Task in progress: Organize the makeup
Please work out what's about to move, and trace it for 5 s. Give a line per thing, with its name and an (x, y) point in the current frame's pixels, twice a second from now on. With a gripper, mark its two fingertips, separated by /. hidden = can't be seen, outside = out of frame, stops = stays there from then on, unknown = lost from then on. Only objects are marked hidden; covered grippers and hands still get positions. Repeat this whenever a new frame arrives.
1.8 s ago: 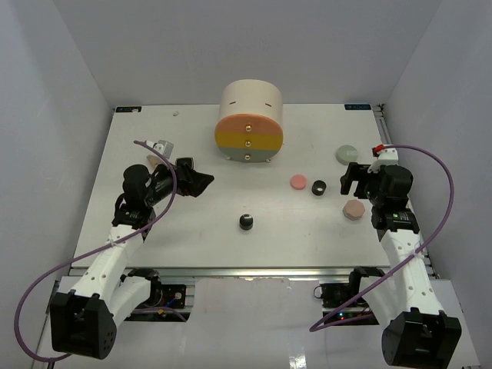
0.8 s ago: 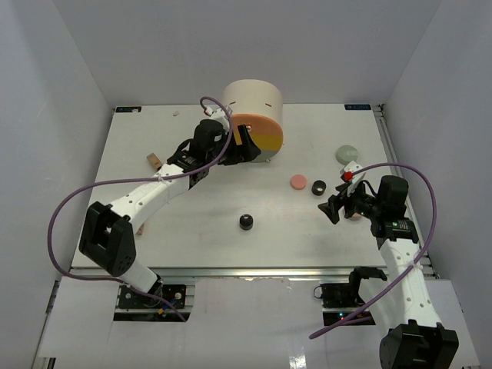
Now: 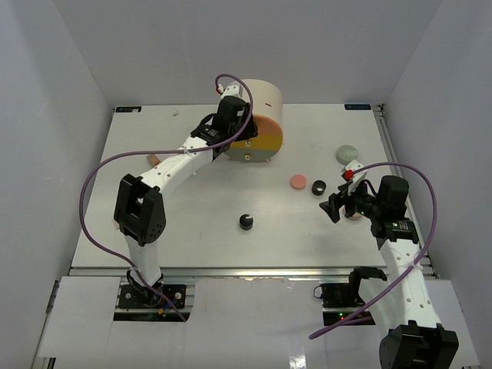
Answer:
orange drawer: (249, 122) (248, 129) (247, 136) (247, 137) (248, 133) stops
small black round jar: (319, 188) (319, 188) (319, 188) (319, 188) (319, 188) (319, 188) (320, 187) (312, 165) (281, 130) (259, 124) (256, 130)
robot's left gripper: (244, 130)/(256, 127) (246, 133)/(252, 132) (243, 156)/(249, 156) (245, 154)/(253, 154) (242, 146)/(255, 144) (232, 155)/(255, 156) (200, 175)/(224, 181) (199, 182)/(222, 189) (204, 183)/(226, 191) (206, 184)/(228, 193) (218, 192)/(237, 202)
robot's right gripper: (320, 203)/(338, 188) (320, 203)/(338, 188) (320, 203)/(338, 188) (321, 203)/(339, 188) (321, 203)/(339, 188) (317, 195)/(336, 185) (312, 189)/(330, 181) (314, 185)/(324, 180) (272, 111)/(281, 100) (251, 126)/(260, 117) (249, 127)/(265, 110)

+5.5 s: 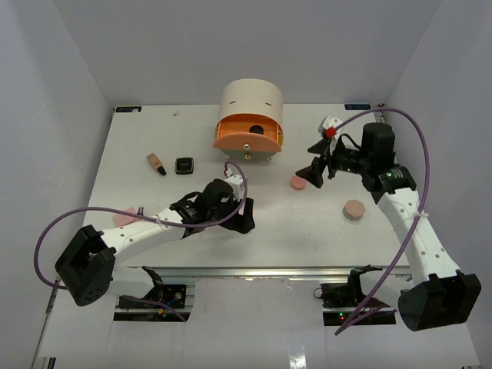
orange drawer: (248, 134) (248, 134) (248, 134) (248, 134) (248, 134) (248, 134) (248, 135) (248, 135) (249, 132) (250, 125) (251, 119)
small black round jar: hidden (246, 222) hidden hidden hidden hidden (229, 136) (229, 137) (229, 137) hidden hidden
robot's left gripper: (235, 217)/(253, 224) (241, 216)/(261, 223) (241, 218)/(253, 222) (243, 133)/(258, 134) (235, 111)/(249, 111) (231, 115)/(252, 116) (220, 123)/(241, 125) (181, 179)/(200, 179) (182, 185)/(201, 186) (185, 185)/(205, 187) (220, 186)/(234, 186)
robot's right gripper: (296, 171)/(308, 150) (309, 190)/(319, 172) (311, 190)/(320, 173) (313, 190)/(323, 172) (313, 190)/(323, 173) (314, 190)/(324, 173) (308, 198)/(312, 184) (249, 180)/(249, 177) (245, 163)/(245, 160) (245, 141)/(248, 131) (264, 165)/(268, 152)

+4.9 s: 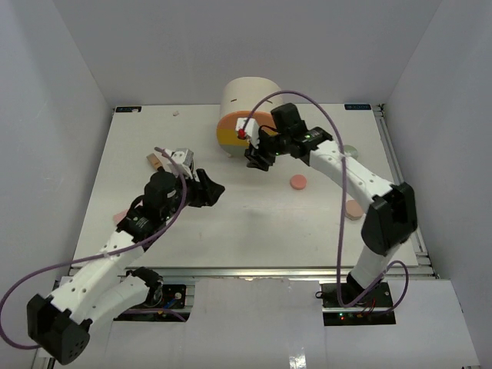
yellow drawer: (251, 137) (251, 137) (251, 137) (251, 137) (249, 139) (246, 145) (244, 150) stops
robot's left gripper: (209, 186)/(224, 188) (246, 159)/(259, 157) (249, 145)/(260, 143) (245, 144)/(254, 142) (248, 143)/(253, 142) (241, 164)/(246, 163) (235, 166)/(253, 164) (214, 158)/(237, 161) (172, 180)/(198, 184) stops
robot's right gripper: (247, 164)/(250, 152) (309, 185)/(319, 172) (319, 183)/(327, 169) (320, 183)/(328, 170) (322, 183)/(330, 170) (323, 184)/(330, 171) (312, 188)/(324, 175) (292, 183)/(311, 174) (290, 184)/(311, 176) (293, 183)/(306, 178) (287, 151)/(298, 139)

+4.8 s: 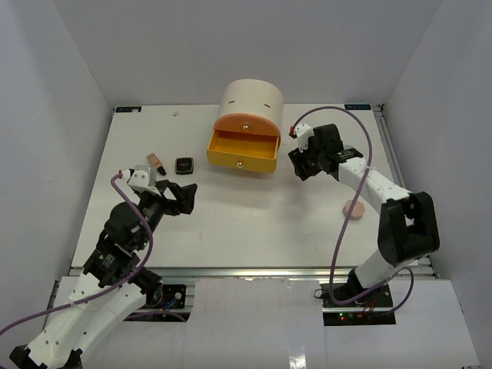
dusty pink octagonal compact: (354, 210) (354, 210) (354, 210) (354, 210) (354, 210) (354, 210) (354, 210) (354, 210) (354, 210) (346, 193) (278, 140)
robot's left gripper: (170, 180)/(196, 183) (169, 179)/(195, 183) (170, 179)/(196, 183) (178, 181)/(203, 187) (182, 182)/(206, 189) (193, 188)/(217, 194) (207, 202)/(228, 207) (205, 198)/(227, 205) (205, 198)/(227, 205) (205, 198)/(226, 204) (199, 195)/(222, 200)
robot's right gripper: (296, 173)/(308, 164) (254, 148)/(263, 133) (252, 153)/(267, 133) (321, 171)/(341, 155) (332, 197)/(352, 188) (326, 197)/(343, 188) (331, 199)/(349, 190) (341, 204)/(361, 198) (342, 213)/(364, 208) (337, 201)/(352, 195) (271, 144)/(281, 128)

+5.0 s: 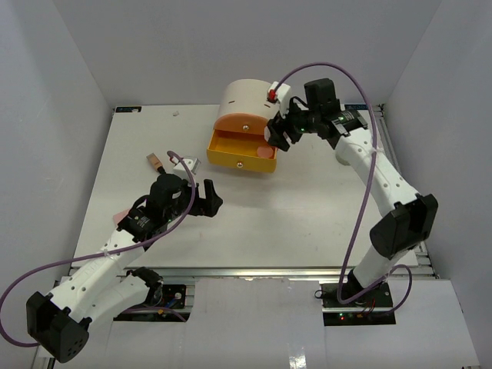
dusty pink octagonal compact: (274, 137) (262, 151) stops
black square compact: (184, 165) (184, 165) (184, 165) (184, 165) (184, 165) (183, 170) (178, 154) (220, 135) (228, 147) stops
robot's left gripper: (199, 195)/(222, 200) (197, 195)/(220, 199) (181, 198)/(203, 194) (178, 174)/(199, 168) (174, 160)/(195, 156) (176, 166)/(193, 164) (169, 145)/(188, 140) (213, 128)/(231, 125) (214, 130)/(237, 126) (197, 136)/(222, 135) (163, 179)/(189, 177)
robot's right gripper: (268, 143)/(278, 127) (255, 152)/(269, 134) (294, 173)/(304, 153) (301, 186)/(308, 168) (309, 183)/(316, 165) (311, 182)/(319, 165) (311, 183)/(318, 166) (310, 184)/(318, 168) (311, 183)/(319, 169) (327, 160)/(348, 157) (338, 147)/(361, 149)

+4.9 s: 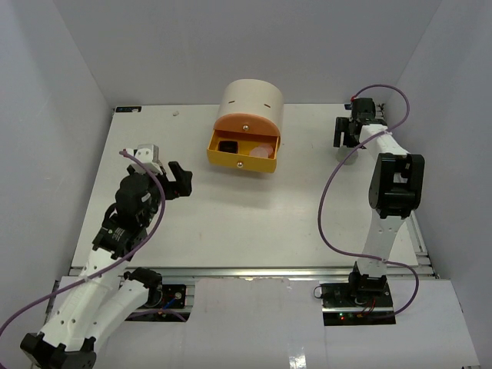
pale green round compact: (347, 155) (349, 155) (351, 156) (351, 156) (329, 155) (270, 152) (255, 144) (248, 140) stops
robot's left gripper: (164, 173)/(191, 172) (165, 181)/(191, 179) (165, 181)/(191, 179) (166, 181)/(191, 179) (166, 181)/(191, 179) (166, 182)/(191, 179) (165, 182)/(190, 179) (169, 189)/(192, 183) (142, 211)/(160, 193) (131, 216)/(146, 195) (122, 225)/(127, 200)
robot's right gripper: (339, 146)/(362, 148) (339, 151)/(360, 154) (340, 153)/(362, 157) (340, 155)/(360, 159) (322, 158)/(339, 155) (260, 164)/(271, 145) (256, 149)/(271, 131) (259, 152)/(275, 132) (280, 193)/(287, 172) (287, 194)/(292, 172) (292, 197)/(296, 175)

